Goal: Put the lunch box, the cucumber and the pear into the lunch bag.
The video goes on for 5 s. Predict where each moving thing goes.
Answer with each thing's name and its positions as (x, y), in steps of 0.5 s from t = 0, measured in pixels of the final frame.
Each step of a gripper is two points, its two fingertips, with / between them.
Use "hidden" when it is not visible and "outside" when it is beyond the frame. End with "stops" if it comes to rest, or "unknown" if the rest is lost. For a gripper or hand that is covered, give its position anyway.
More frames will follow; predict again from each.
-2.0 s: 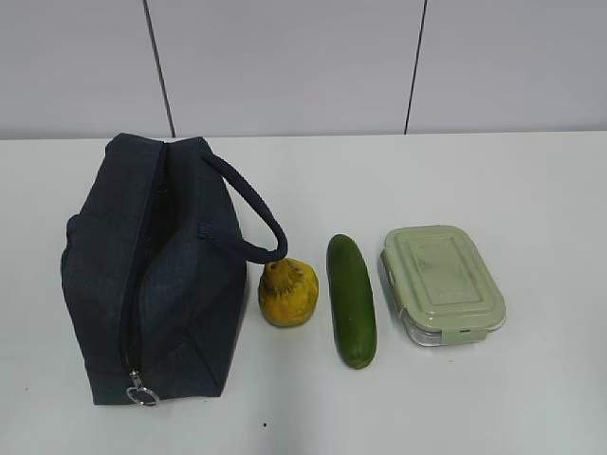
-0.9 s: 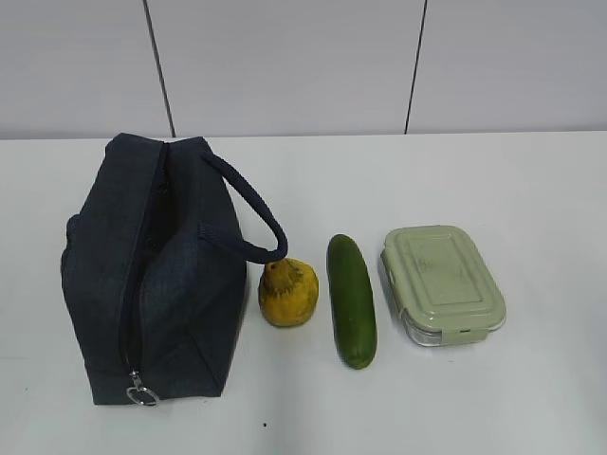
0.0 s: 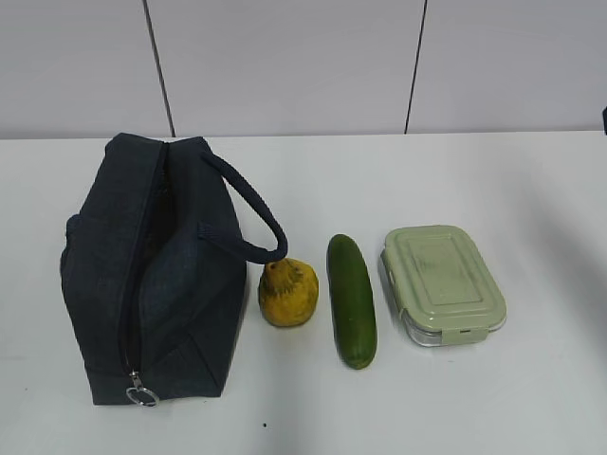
green-lidded lunch box: (443, 283) (443, 283) (443, 283) (443, 283) (443, 283) (443, 283) (443, 283) (433, 282) stops
robot's right gripper: (604, 126)/outside (538, 161)/(570, 170) (481, 203)/(502, 216) (489, 222)/(511, 233) (470, 250)/(500, 268) (461, 263)/(489, 280) (448, 269)/(474, 288) (448, 267)/(465, 282) (448, 268)/(465, 282) (448, 267)/(464, 282) (445, 263)/(461, 278)

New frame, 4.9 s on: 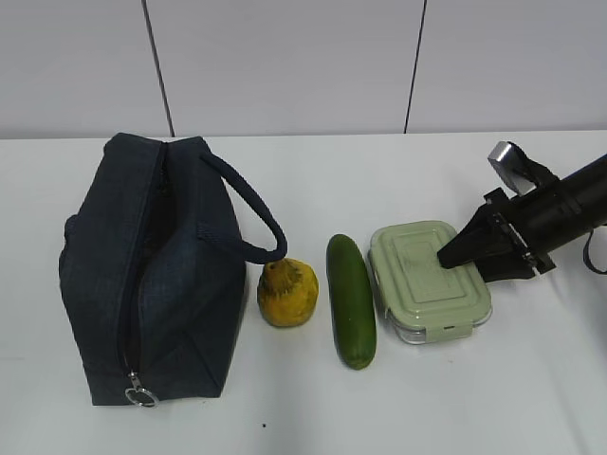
green-lidded lunch box: (430, 281) (430, 281) (430, 281) (430, 281) (430, 281) (432, 276) (437, 269) (433, 258) (422, 237) (420, 210) (371, 164)
robot's left gripper: outside outside outside (52, 280)/(81, 282) (103, 274)/(113, 274) (101, 269)/(102, 269) stops
robot's right gripper: (445, 263)/(461, 278) (445, 263)/(461, 278) (445, 263)/(461, 278) (444, 263)/(460, 277) (444, 262)/(460, 277) (444, 261)/(460, 276) (450, 249)/(467, 261) (445, 240)/(461, 252) (436, 220)/(451, 236) (436, 195)/(450, 212) (408, 159)/(422, 178)

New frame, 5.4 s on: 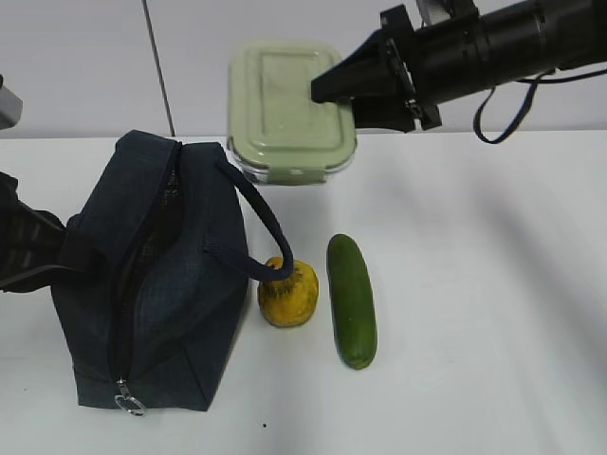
dark blue lunch bag: (153, 276) (155, 275) (158, 274) (162, 273) (167, 270) (165, 270) (164, 270) (162, 270) stops
green-lidded lunch box: (291, 112) (228, 118) (190, 165) (185, 206) (202, 244) (193, 256) (183, 269) (175, 280) (171, 282) (167, 284) (165, 284)
yellow pear: (288, 292) (288, 292) (288, 292) (294, 292) (303, 292) (301, 292) (299, 291) (297, 291) stops
robot's left gripper: (100, 269)/(100, 269) (100, 260)/(100, 260) (102, 253)/(102, 253) (106, 251)/(106, 251) (107, 250)/(107, 250) (107, 251)/(107, 251) (107, 252)/(107, 252) (107, 253)/(107, 253) (107, 255)/(107, 255) stops
robot's right gripper: (314, 90)/(329, 113) (204, 60)/(224, 91) (188, 121)/(208, 147) (228, 205)/(253, 217) (218, 220)/(246, 231) (179, 238)/(206, 253) (164, 232)/(200, 253) (201, 190)/(237, 200) (347, 174)/(389, 168) (341, 242)/(382, 236) (337, 291)/(376, 285)

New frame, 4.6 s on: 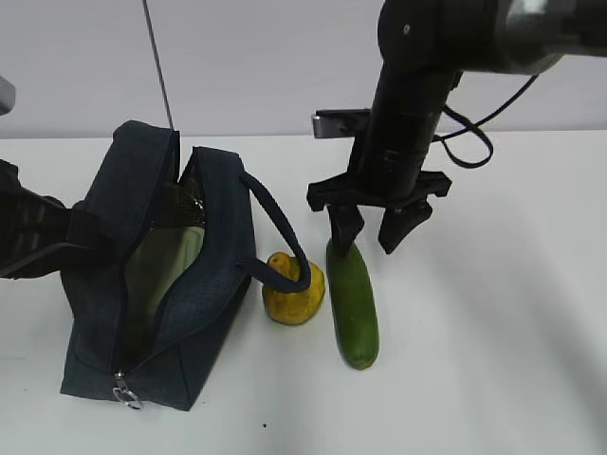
green cucumber: (353, 300) (362, 300) (355, 264) (322, 173) (252, 119) (201, 189) (173, 240) (164, 255) stops
robot's right gripper: (338, 257)/(379, 251) (337, 294)/(376, 288) (345, 293)/(373, 287) (324, 190)/(351, 184) (232, 97)/(262, 105) (159, 178)/(193, 189) (161, 159)/(208, 172) (282, 57)/(319, 45) (354, 99)/(387, 84) (379, 269)/(406, 246) (353, 298)/(373, 270)

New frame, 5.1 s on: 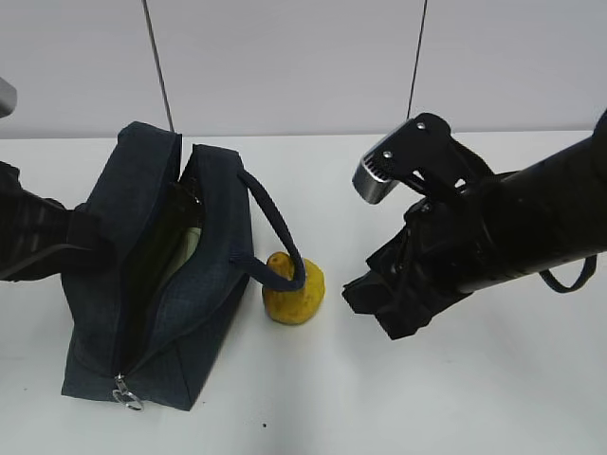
yellow pear: (293, 289) (293, 289) (293, 289) (293, 289) (292, 289) (292, 289) (293, 285) (297, 269) stops
robot's right gripper: (348, 299)/(369, 273) (330, 309)/(349, 283) (304, 313)/(324, 280) (297, 305)/(319, 271) (283, 269)/(306, 237) (275, 274)/(297, 243) (274, 282)/(294, 252) (297, 257)/(306, 246) (292, 251)/(309, 227) (289, 276)/(311, 241) (279, 266)/(302, 233)

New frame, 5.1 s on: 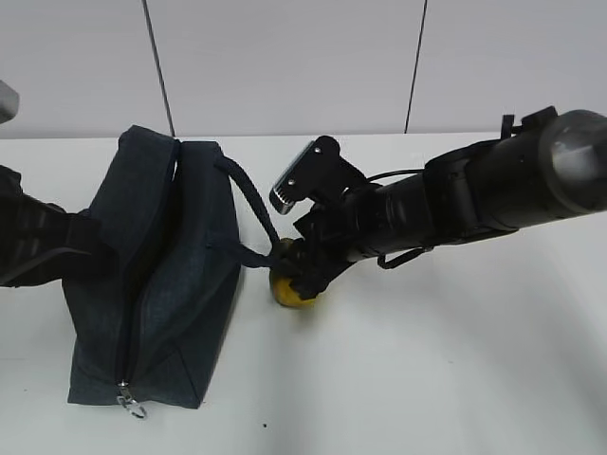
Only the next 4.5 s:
yellow pear: (297, 273) (295, 265) (310, 255) (318, 230) (287, 173) (239, 106) (214, 155) (189, 204) (184, 248) (188, 264)
robot's right gripper: (274, 267)/(297, 234) (271, 256)/(284, 237) (281, 246)/(294, 230) (293, 219)/(307, 203) (292, 163)/(308, 146) (219, 67)/(238, 50) (164, 162)/(179, 147) (149, 170)/(167, 156) (151, 213)/(171, 191) (154, 146)/(196, 115)

